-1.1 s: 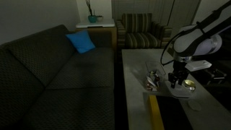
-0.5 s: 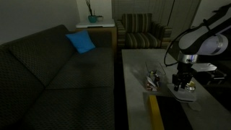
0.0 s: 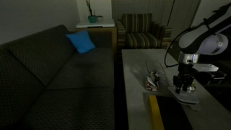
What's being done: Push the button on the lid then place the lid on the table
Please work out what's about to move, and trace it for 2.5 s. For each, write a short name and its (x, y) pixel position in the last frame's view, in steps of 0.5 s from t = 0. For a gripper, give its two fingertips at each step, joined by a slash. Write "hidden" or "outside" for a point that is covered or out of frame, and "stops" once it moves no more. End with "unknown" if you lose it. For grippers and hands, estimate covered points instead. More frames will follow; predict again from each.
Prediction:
gripper: (184, 92)/(178, 93) (185, 92)/(178, 93) (185, 85)/(175, 86) (181, 77)/(171, 78) (179, 69)/(170, 70) (182, 66)/(172, 66)

